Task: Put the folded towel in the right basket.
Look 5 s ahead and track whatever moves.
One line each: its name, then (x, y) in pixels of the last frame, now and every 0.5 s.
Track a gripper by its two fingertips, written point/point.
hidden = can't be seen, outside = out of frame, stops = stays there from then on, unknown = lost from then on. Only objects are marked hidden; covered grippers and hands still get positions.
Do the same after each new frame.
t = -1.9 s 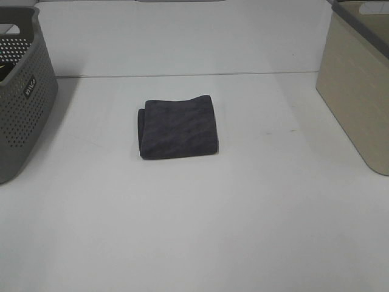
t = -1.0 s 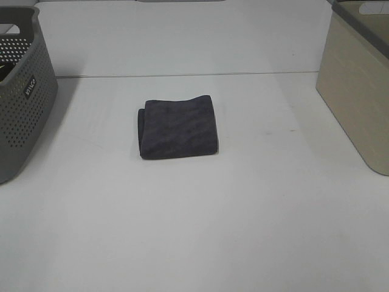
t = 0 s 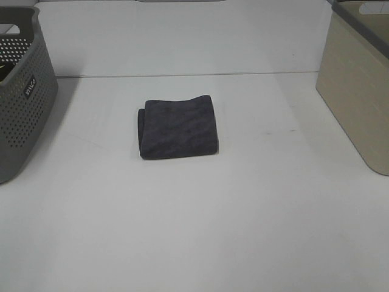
black robot gripper: outside outside outside outside outside outside outside outside (208, 71)/(243, 74) (204, 91)/(236, 98) (199, 111)/(228, 120)

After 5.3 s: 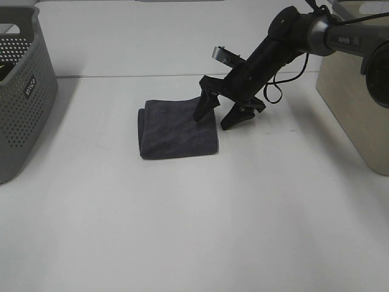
folded dark grey towel: (178, 128) (180, 122) (183, 116) (227, 64) (281, 21) (342, 29) (387, 35) hidden hidden hidden hidden
black robot gripper: (196, 120)/(224, 129) (198, 107)/(213, 115) (200, 95)/(203, 101) outside outside outside outside outside outside outside outside

